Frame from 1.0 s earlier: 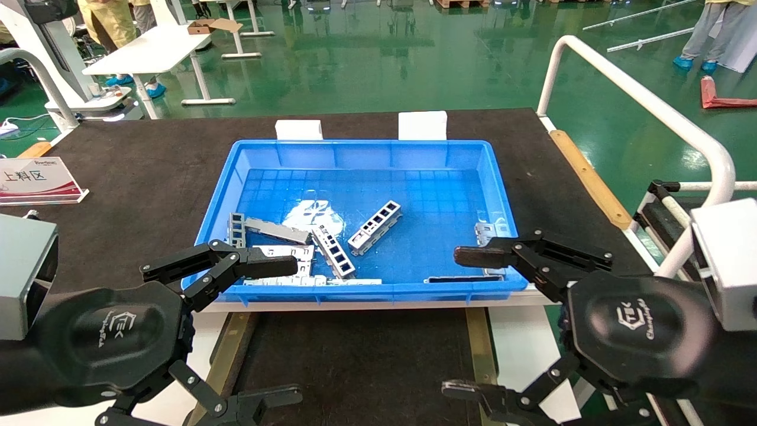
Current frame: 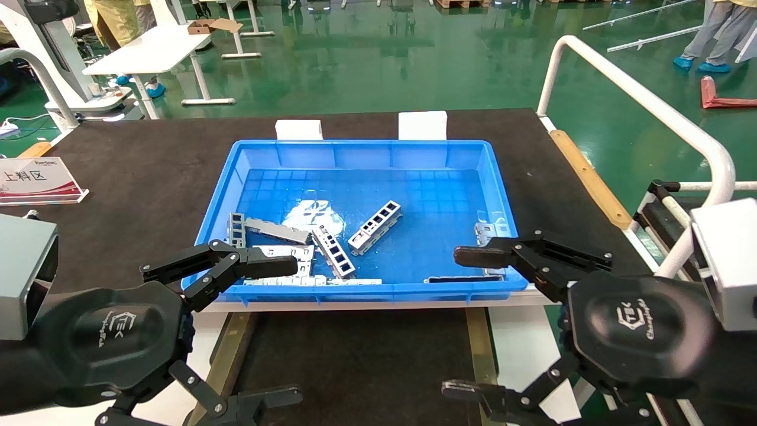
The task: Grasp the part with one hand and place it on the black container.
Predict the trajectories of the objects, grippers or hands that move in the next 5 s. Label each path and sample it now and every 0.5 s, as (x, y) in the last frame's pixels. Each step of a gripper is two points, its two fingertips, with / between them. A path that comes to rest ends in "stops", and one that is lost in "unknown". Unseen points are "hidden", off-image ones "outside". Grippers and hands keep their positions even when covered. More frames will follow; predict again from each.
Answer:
grey slotted metal part: (375, 227) (375, 227) (375, 227) (375, 227) (375, 227) (375, 227) (375, 227) (375, 227) (375, 227) (375, 227) (387, 210)
robot's left gripper: (273, 372)/(273, 267) (273, 370)/(273, 266) (286, 348)/(281, 255) (320, 298)/(306, 229) (352, 259)/(333, 211) (381, 224)/(356, 190) (388, 225)/(360, 197) (378, 230)/(349, 206) (376, 229)/(346, 208) (376, 229)/(355, 215) (378, 220)/(369, 214)
robot's right gripper: (479, 370)/(480, 267) (479, 370)/(480, 267) (479, 370)/(480, 267) (479, 370)/(480, 267) (479, 370)/(480, 267) (479, 370)/(480, 267) (479, 370)/(480, 267) (479, 370)/(480, 267) (476, 366)/(478, 270) (466, 349)/(469, 281) (459, 325)/(460, 299)

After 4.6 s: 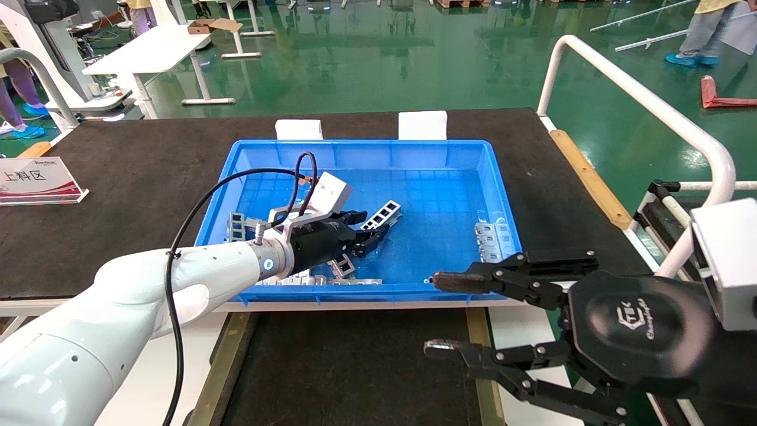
grey slotted metal part: (375, 227) (391, 206) (406, 184) (421, 225) (409, 334) (382, 386) (359, 362) (361, 349) (365, 357) (368, 360) (370, 362)
robot's left gripper: (376, 229)/(358, 216) (381, 215)/(373, 210) (400, 188)/(394, 182) (408, 232)/(403, 223) (398, 335)/(393, 325) (376, 382)/(370, 375) (359, 356)/(352, 354) (361, 350)/(353, 351) (363, 357)/(356, 358) (368, 361)/(358, 361) (379, 378)/(356, 371)
robot's right gripper: (464, 343)/(466, 285) (459, 322)/(460, 302) (459, 314)/(459, 309) (459, 314)/(459, 309) (459, 314)/(459, 309) (459, 314)/(459, 309) (459, 314)/(459, 309) (459, 314)/(459, 309) (459, 314)/(459, 309) (459, 317)/(459, 306) (461, 335)/(463, 291)

